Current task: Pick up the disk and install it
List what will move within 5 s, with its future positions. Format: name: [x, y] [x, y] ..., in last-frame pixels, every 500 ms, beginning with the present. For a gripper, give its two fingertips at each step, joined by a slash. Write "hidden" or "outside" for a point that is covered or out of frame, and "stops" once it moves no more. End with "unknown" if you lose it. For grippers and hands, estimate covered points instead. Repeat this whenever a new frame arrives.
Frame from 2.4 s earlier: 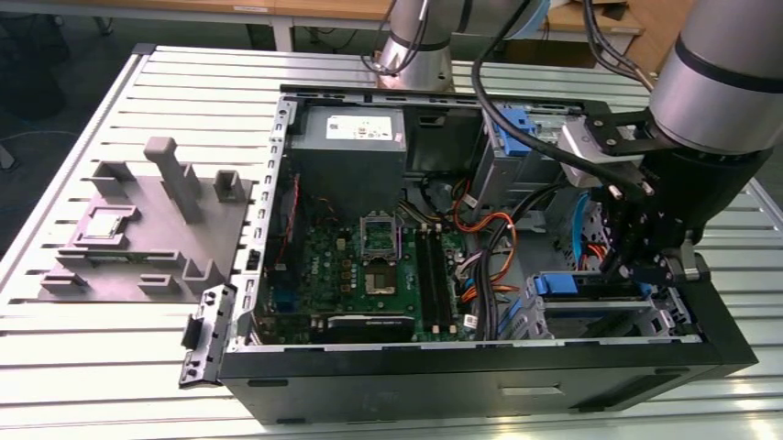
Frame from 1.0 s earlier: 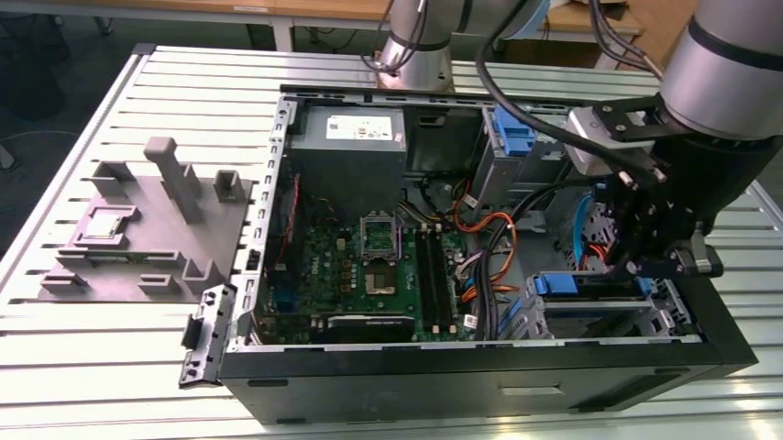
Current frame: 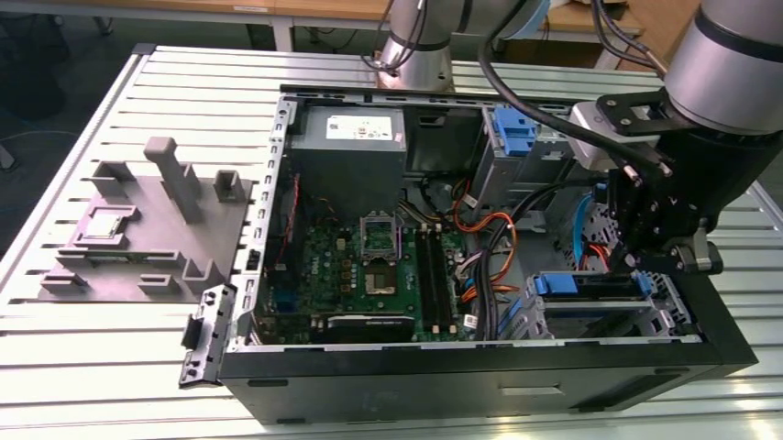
gripper: [623, 267]/[623, 267] [622, 267]/[622, 267] [622, 267]/[622, 267] [621, 266]/[621, 266] [613, 266]/[613, 266] [613, 266]/[613, 266] [613, 265]/[613, 266] [613, 265]/[613, 265] [619, 256]/[620, 256] [618, 254]/[619, 254] [613, 252]/[613, 252]

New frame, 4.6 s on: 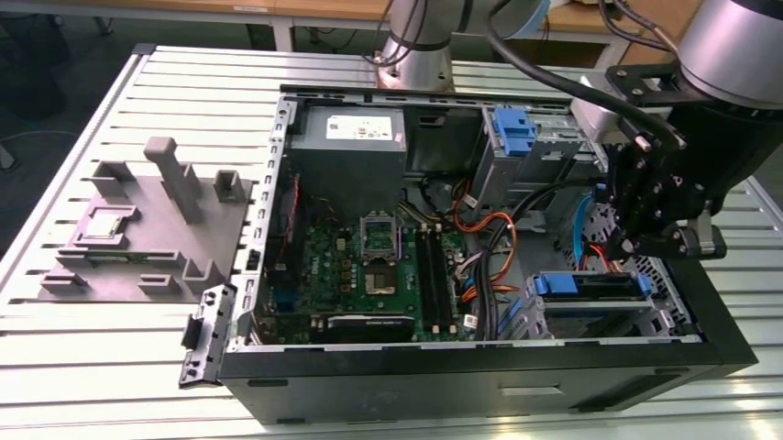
gripper: [617, 253]/[617, 253] [612, 252]/[612, 252] [612, 250]/[612, 250] [614, 244]/[614, 244] [612, 236]/[612, 236] [609, 227]/[609, 228] [608, 215]/[608, 216] [605, 204]/[605, 204] [601, 195]/[601, 195] [598, 190]/[599, 190] [597, 187]/[598, 187]

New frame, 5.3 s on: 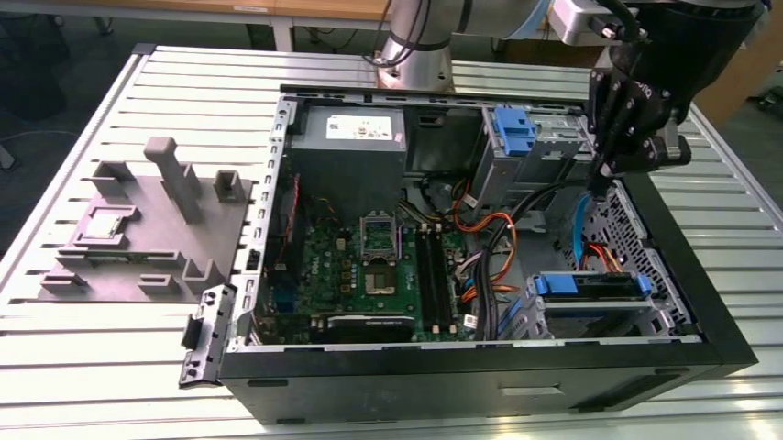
gripper: [597, 185]/[597, 185] [594, 178]/[599, 188] [593, 177]/[601, 191] [597, 183]/[605, 197] [596, 189]/[604, 203] [597, 197]/[606, 210] [601, 207]/[603, 211] [601, 211]/[604, 215] [599, 210]/[605, 219] [596, 218]/[602, 226] [595, 228]/[598, 232]

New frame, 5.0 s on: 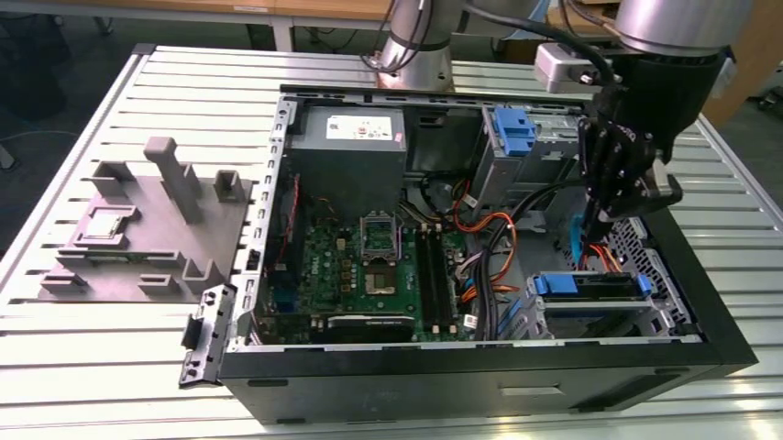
gripper: [595, 228]/[598, 232] [581, 231]/[583, 235] [583, 240]/[586, 244] [583, 243]/[586, 247] [580, 237]/[582, 242] [584, 245]/[586, 250] [588, 248]/[590, 253] [589, 251]/[592, 255] stops

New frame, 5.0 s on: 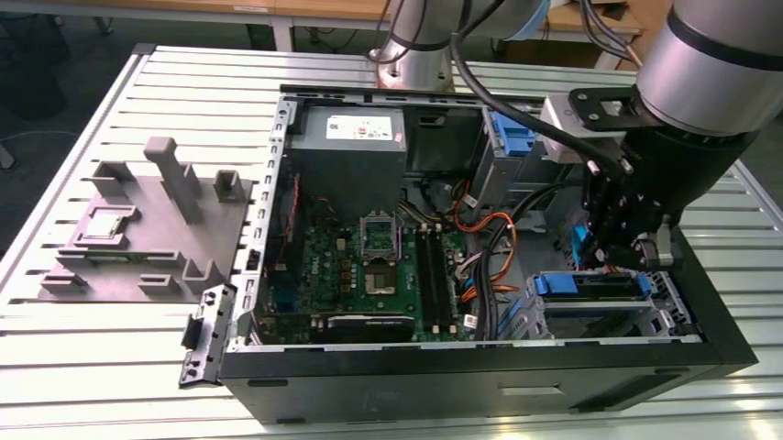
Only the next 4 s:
gripper: [591, 256]/[594, 261] [595, 261]/[597, 266] [598, 262]/[600, 268] [598, 263]/[601, 269] stops

